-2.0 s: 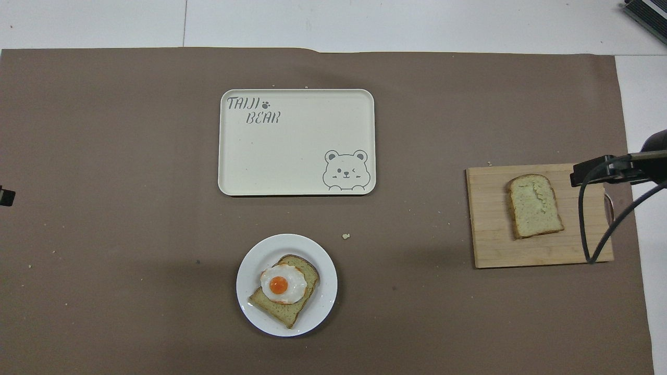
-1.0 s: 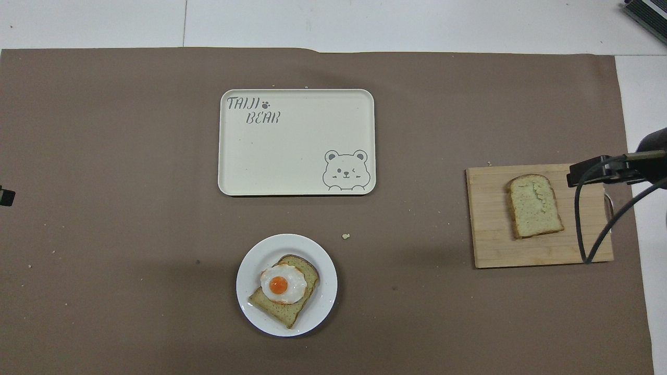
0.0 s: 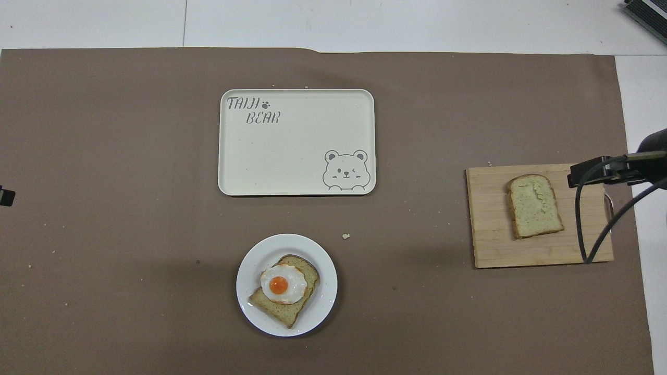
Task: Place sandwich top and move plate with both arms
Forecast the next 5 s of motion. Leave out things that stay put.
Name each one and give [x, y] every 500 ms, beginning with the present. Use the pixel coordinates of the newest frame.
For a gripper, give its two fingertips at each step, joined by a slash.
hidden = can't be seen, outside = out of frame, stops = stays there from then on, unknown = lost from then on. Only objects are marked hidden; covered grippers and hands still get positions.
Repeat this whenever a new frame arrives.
plain bread slice: [535, 206] [535, 206] [535, 206] [535, 206] [535, 206] [535, 206] [535, 206] [536, 205] [527, 192] [502, 192] [465, 200]
robot's right gripper: [629, 178]/[572, 181] [631, 177]/[574, 180] [616, 175]/[565, 178] [600, 175]/[557, 181] [582, 181]/[547, 186] [569, 191]/[544, 195] [551, 199]/[544, 199] [554, 196]/[549, 196] [549, 184]/[546, 184] [512, 189]/[509, 189] [454, 207]/[451, 206]

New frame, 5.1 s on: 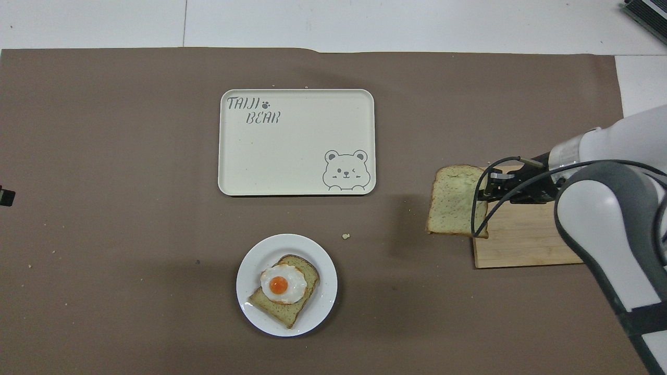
plain bread slice: [459, 201] [341, 235] [316, 250] [295, 275] [284, 285] stops
robot's left gripper: [5, 198]/outside [5, 198]/outside [5, 198]/outside [5, 198]/outside [5, 198]/outside [10, 198]/outside [12, 199]/outside [50, 222]/[2, 213] [127, 248]/[97, 237] [176, 264]/[158, 253] [203, 273]/[193, 263]
robot's right gripper: [443, 210]/[440, 209] [372, 235]/[369, 233] [325, 270]/[322, 268] [313, 287]/[311, 285] [308, 296]/[301, 289] [331, 300]/[303, 271] [398, 262]/[358, 236] [504, 201]/[454, 191] [610, 173]/[554, 178] [642, 178]/[584, 178] [634, 178]/[576, 177]

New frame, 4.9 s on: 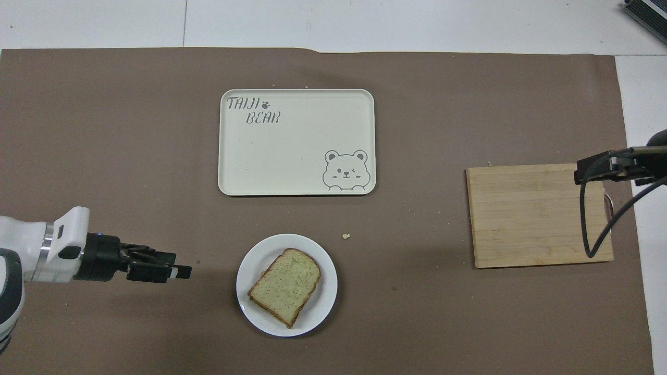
plain bread slice: [285, 285] [285, 285] [285, 285] [288, 287] [289, 287] [285, 286] [272, 218] [276, 141] [285, 112] [298, 117] [299, 123]
white round plate: [287, 284] [287, 284] [287, 284] [289, 285] [290, 286] [287, 286] [274, 219] [278, 145] [286, 117] [297, 121] [299, 127]
bread slice with fried egg: [285, 291] [285, 291] [285, 291] [288, 292] [288, 292] [285, 291] [273, 225] [277, 151] [286, 123] [298, 127] [299, 132]
robot's left gripper: [197, 274]/[186, 263] [232, 272]/[223, 266] [244, 272]/[235, 267] [253, 273]/[252, 273] [253, 274]/[252, 274] [243, 269]/[243, 269] [230, 220]/[230, 220] [229, 149]/[229, 149] [251, 124]/[250, 125] [260, 128]/[259, 129] [265, 136]/[263, 138]

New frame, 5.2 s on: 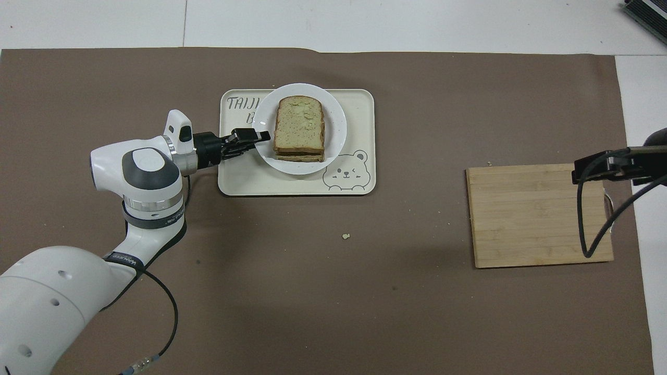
robot's left gripper: [266, 134]/[260, 140] [257, 127]/[240, 137] [229, 125]/[204, 126] [159, 132]/[125, 124] [67, 151]/[16, 136] [16, 194]/outside outside outside outside [7, 205]/outside [19, 206]/outside

